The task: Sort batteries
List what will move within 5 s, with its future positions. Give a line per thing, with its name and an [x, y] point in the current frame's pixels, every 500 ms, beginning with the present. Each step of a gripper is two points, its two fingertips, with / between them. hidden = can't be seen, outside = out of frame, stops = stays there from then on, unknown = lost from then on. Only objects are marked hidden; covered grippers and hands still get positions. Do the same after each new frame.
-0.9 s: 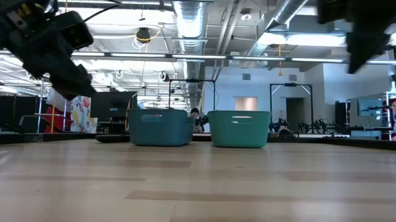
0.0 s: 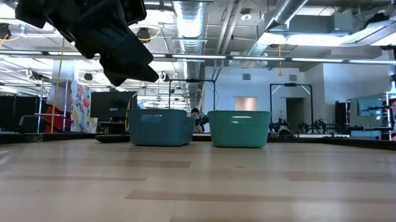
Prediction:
cylindrical battery: hidden hidden hidden hidden [308, 78] [253, 67] hidden hidden hidden hidden hidden
robot's left gripper: [157, 79]/[151, 63] [162, 70]/[157, 56] [127, 60]/[121, 48] [115, 70]/[108, 59] [103, 75]/[94, 65] [100, 63]/[91, 53] stops
robot's right gripper: outside outside outside outside [342, 95]/[341, 96] [248, 74]/[248, 74] [233, 123]/[234, 123] [232, 139]/[234, 139] [232, 125]/[238, 125] [245, 63]/[248, 69] [286, 68]/[285, 72]

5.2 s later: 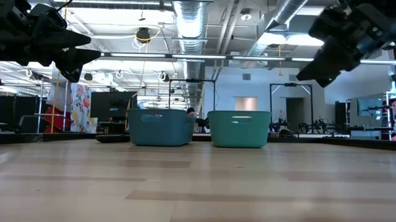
robot's right gripper: [298, 77]/[298, 77] [306, 80]/[306, 80] [318, 62]/[318, 63] [334, 75]/[333, 75] [332, 103]/[331, 104] stops

